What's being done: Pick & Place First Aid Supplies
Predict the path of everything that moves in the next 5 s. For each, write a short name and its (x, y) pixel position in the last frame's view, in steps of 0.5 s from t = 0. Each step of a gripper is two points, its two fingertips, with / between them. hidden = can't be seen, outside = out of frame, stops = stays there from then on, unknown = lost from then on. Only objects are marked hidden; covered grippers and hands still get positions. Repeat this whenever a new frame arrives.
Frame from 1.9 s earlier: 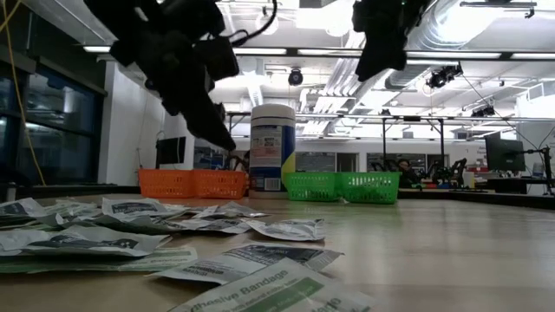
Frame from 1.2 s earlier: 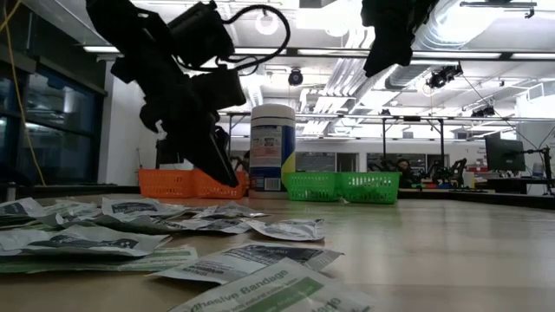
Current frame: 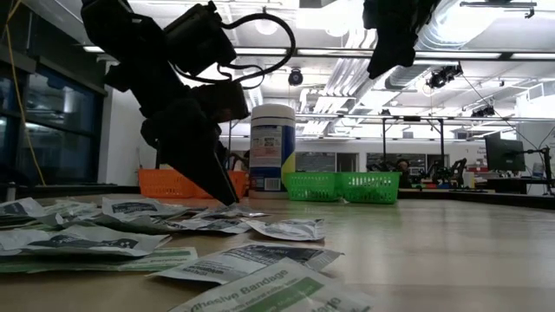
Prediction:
white printed sachet: (231, 211) (230, 213) (229, 214) (228, 215) (237, 192) (226, 153) (201, 133) (178, 132) (167, 142) (169, 165) (167, 181)
robot's left gripper: (239, 188)/(235, 186) (240, 202)/(238, 199) (229, 209)/(227, 207) (227, 204)/(227, 204) (237, 171)/(237, 171) (229, 130)/(229, 130) (182, 93)/(182, 93) (154, 104)/(154, 104) (167, 123)/(167, 123) (168, 155)/(168, 155) (171, 162)/(172, 162)

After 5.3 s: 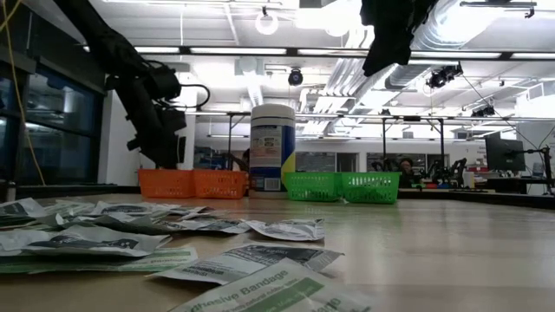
robot's left gripper: (171, 161)/(176, 160) (175, 132)/(177, 130) (171, 119)/(168, 115) (126, 122)/(112, 119) (134, 131)/(114, 133) (130, 165)/(94, 172) (78, 182)/(49, 184) (57, 202)/(33, 201) (68, 208)/(54, 210) (67, 216)/(64, 217) (60, 212)/(60, 212)

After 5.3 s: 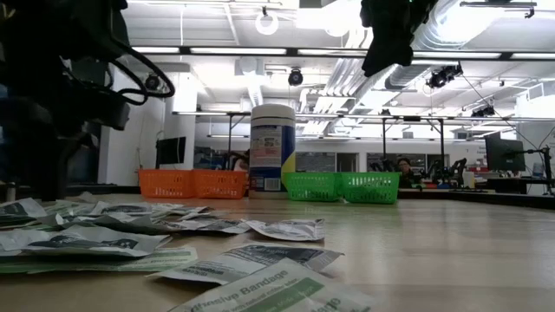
white and dark sachet: (75, 200) (88, 180) (110, 153) (192, 90) (225, 41) (240, 34) (241, 34) (240, 35) (241, 36) (242, 38) (244, 40)
robot's left gripper: (50, 197)/(50, 197) (65, 178)/(65, 178) (99, 147)/(99, 147) (182, 85)/(182, 85) (218, 37)/(218, 37) (234, 29)/(234, 29) stops
robot's right gripper: (364, 71)/(366, 76) (364, 71)/(366, 76) (363, 66)/(365, 73) (325, 40)/(327, 50) (295, 19)/(297, 31) (275, 16)/(281, 26) (256, 20)/(265, 32) (248, 12)/(260, 33) (242, 21)/(256, 41) (245, 32)/(253, 43) (250, 42)/(251, 43)

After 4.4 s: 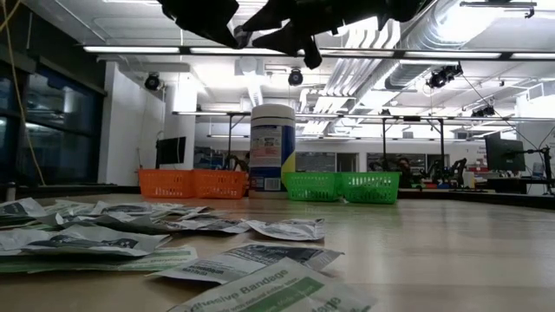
white and dark sachet: (242, 37) (244, 40) (246, 42) (268, 71) (319, 112) (325, 141) (316, 159) (314, 186) (314, 192) stops
robot's left gripper: (235, 30)/(235, 30) (235, 30)/(235, 30) (235, 34)/(236, 35) (219, 20)/(229, 27) (205, 3)/(209, 1) (202, 1)/outside (197, 26)/(200, 12) (197, 27)/(200, 13) (186, 71)/(187, 58) (136, 146)/(136, 132) (143, 162)/(118, 163)
robot's right gripper: (244, 29)/(253, 42) (249, 41)/(252, 44) (252, 47)/(252, 47) (272, 69)/(272, 69) (329, 114)/(329, 114) (333, 138)/(333, 138) (323, 158)/(323, 158) (324, 161)/(326, 163) (329, 129)/(332, 133) (335, 82)/(338, 87) (333, 77)/(335, 82)

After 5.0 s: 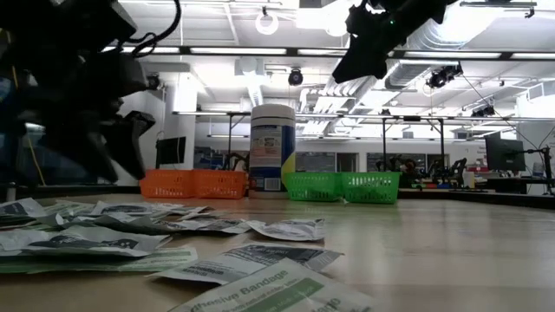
small pale packet: (135, 206) (135, 206) (135, 206) (135, 206) (135, 206) (137, 200) (140, 189) (146, 172) (160, 146) (181, 138) (177, 151)
robot's left gripper: (143, 162)/(118, 163) (141, 181)/(110, 192) (148, 175)/(115, 188) (148, 185)/(114, 200) (141, 192)/(122, 200) (124, 199)/(124, 199) (124, 188)/(124, 188) (137, 154)/(137, 154) (153, 121)/(153, 121) (170, 123)/(170, 123) (169, 135)/(169, 135)

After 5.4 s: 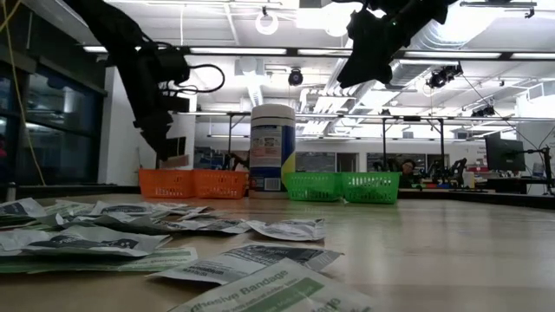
small white sachet: (188, 211) (188, 211) (188, 211) (188, 211) (188, 211) (188, 211) (189, 210) (184, 206) (169, 197) (163, 177) (170, 145)
robot's left gripper: (166, 150)/(166, 150) (165, 150)/(166, 151) (180, 137)/(179, 135) (180, 138)/(175, 137) (187, 170)/(170, 172) (192, 180)/(177, 185) (186, 211)/(170, 216) (178, 214)/(174, 216) (175, 201)/(175, 201) (168, 161)/(168, 161) (174, 132)/(174, 132)

